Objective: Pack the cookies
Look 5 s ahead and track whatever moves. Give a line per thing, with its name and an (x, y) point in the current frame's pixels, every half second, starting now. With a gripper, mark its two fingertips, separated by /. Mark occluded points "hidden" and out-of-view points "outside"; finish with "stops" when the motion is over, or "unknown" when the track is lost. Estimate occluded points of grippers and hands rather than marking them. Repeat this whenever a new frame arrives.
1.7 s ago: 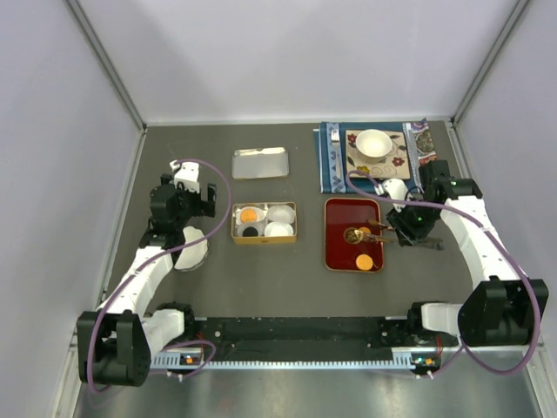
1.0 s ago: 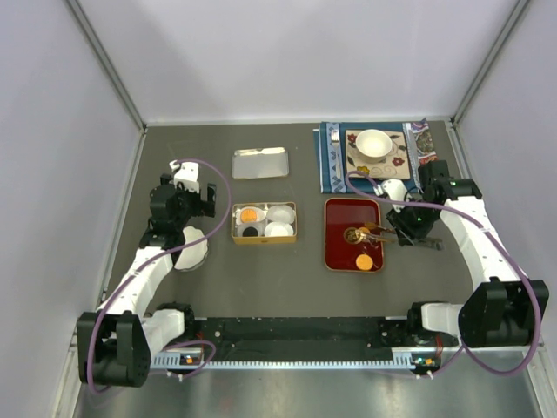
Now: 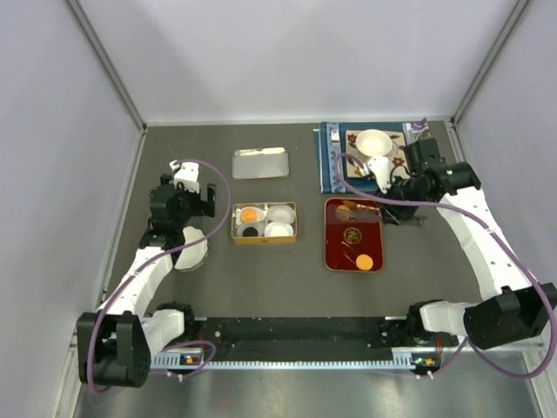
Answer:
round orange cookie: (343, 212) (299, 207) (281, 212) (277, 218) (277, 223) (278, 226) stops
metal tongs: (380, 215) (335, 206) (316, 209) (312, 214) (311, 218) (311, 219) (311, 218) (311, 217) (319, 212) (353, 213) (384, 234)
robot's right gripper: (384, 220)/(389, 214) (336, 208)/(339, 201) (317, 214)/(320, 207) (314, 219)/(316, 212) (314, 223)/(317, 216) (313, 226)/(316, 217) (314, 228)/(317, 216) (314, 226)/(318, 213) (320, 216)/(325, 204) (359, 219)/(366, 209) (385, 242)/(392, 232)

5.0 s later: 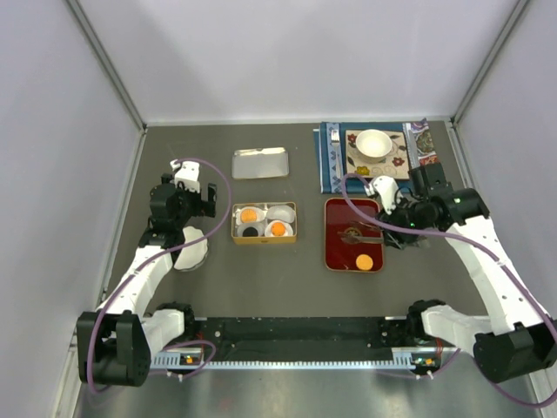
round orange cookie: (364, 262) (364, 262) (364, 262) (364, 262) (364, 261) (363, 258) (357, 246) (335, 221) (301, 198) (287, 192) (280, 198)
metal tongs: (386, 236) (398, 250) (399, 258) (399, 261) (400, 261) (400, 258) (396, 248) (374, 225) (338, 202) (323, 196) (316, 200)
robot's right gripper: (386, 242)/(393, 232) (397, 256)/(404, 245) (400, 265)/(407, 255) (401, 265)/(408, 255) (401, 267)/(408, 257) (404, 267)/(410, 258) (401, 252)/(405, 246) (383, 227)/(387, 221) (342, 204)/(346, 198) (326, 199)/(329, 193) (317, 204)/(321, 198)

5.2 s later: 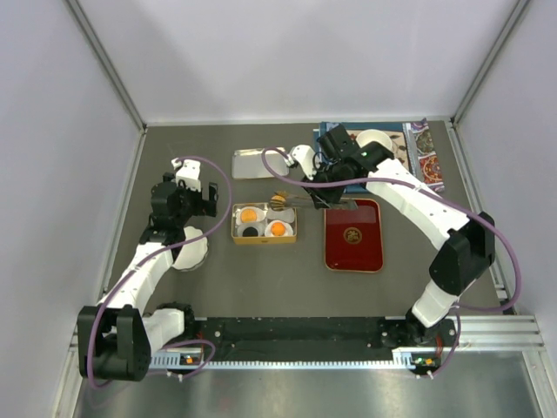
round orange cookie: (278, 202) (278, 206) (279, 209) (281, 210) (282, 211) (282, 215) stops
metal tongs: (313, 203) (312, 206) (313, 208) (314, 208) (314, 209) (314, 208) (313, 205) (335, 193) (373, 183) (425, 215) (439, 238)
robot's right gripper: (317, 206)/(320, 199) (316, 209)/(319, 203) (317, 211)/(320, 205) (318, 212)/(321, 205) (318, 212)/(321, 206) (317, 214)/(322, 204) (316, 212)/(321, 202) (320, 200)/(324, 191) (373, 189)/(380, 183) (417, 211)/(426, 207) (435, 238)/(445, 236)

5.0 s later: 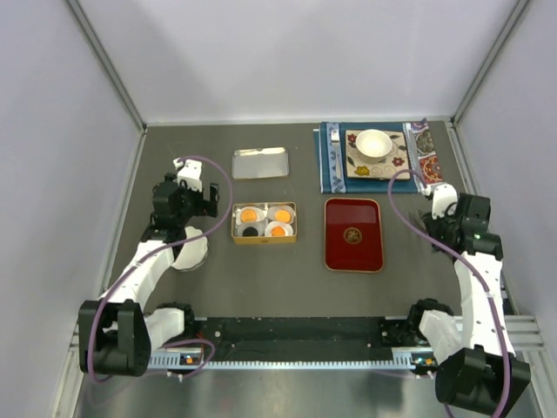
metal tongs: (440, 239) (433, 239) (426, 238) (419, 238) stops
robot's left gripper: (190, 189)/(218, 196) (191, 189)/(219, 196) (193, 187)/(221, 194) (195, 185)/(223, 192) (199, 165)/(225, 171) (210, 157)/(232, 159) (224, 157)/(240, 159) (225, 161)/(237, 162) (229, 166)/(236, 167) (231, 168)/(231, 168) (224, 161)/(224, 161)
robot's right gripper: (433, 240)/(443, 237) (425, 245)/(436, 242) (419, 249)/(430, 245) (416, 246)/(434, 240) (404, 207)/(431, 196) (377, 195)/(401, 183) (374, 196)/(397, 186) (373, 196)/(396, 185) (372, 200)/(394, 189) (372, 200)/(393, 190) (360, 184)/(384, 172)

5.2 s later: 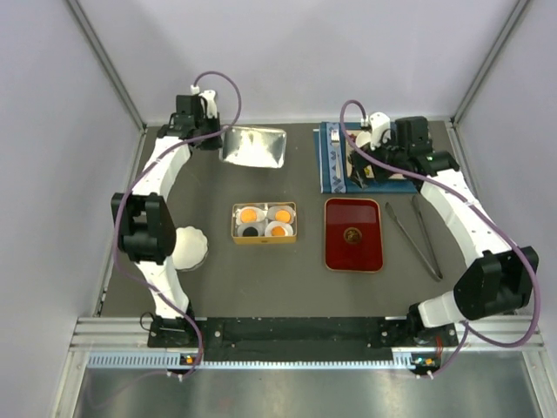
yellow bear-print tin lid with silver inside: (253, 147) (254, 149) (256, 153) (261, 162) (270, 161) (289, 151) (291, 153) (290, 173) (288, 192) (282, 194) (277, 195)
robot's left gripper: (222, 144)/(222, 144) (222, 146)/(222, 146) (222, 153)/(222, 153) (225, 161)/(225, 161) (221, 161)/(233, 163) (220, 157)/(238, 163) (229, 157)/(243, 161) (237, 174)/(249, 176) (243, 183)/(253, 184) (250, 187)/(257, 187) (251, 186)/(252, 186)
robot's right gripper: (350, 179)/(373, 164) (315, 162)/(333, 149) (280, 165)/(296, 153) (275, 166)/(278, 163) (283, 165)/(284, 163) (307, 148)/(308, 145) (307, 166)/(307, 163) (309, 194)/(309, 192) (300, 196)/(300, 195) (289, 199)/(289, 198) (286, 201)/(285, 198)

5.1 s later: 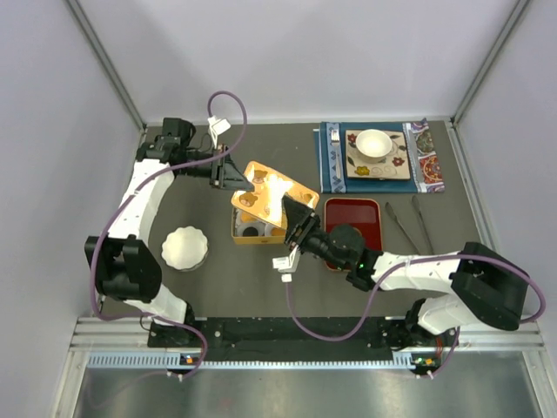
yellow bear-print tin lid with silver inside: (275, 196) (277, 179) (276, 158) (270, 164) (268, 190) (269, 202) (269, 204) (270, 207) (269, 210) stops
robot's left gripper: (253, 188)/(254, 188) (255, 185)/(256, 184) (251, 147)/(252, 146) (247, 156)/(248, 155) (248, 193)/(250, 192) (249, 198)/(250, 197) (249, 200)/(251, 199) (249, 205)/(251, 203) (248, 210)/(250, 209) stops
robot's right gripper: (287, 205)/(283, 198) (293, 206)/(287, 192) (294, 209)/(291, 182) (298, 146)/(321, 113) (317, 169)/(336, 152) (307, 207)/(323, 196) (300, 206)/(316, 197) (292, 216)/(308, 208) (291, 220)/(307, 212) (290, 222)/(305, 214) (287, 225)/(302, 217)

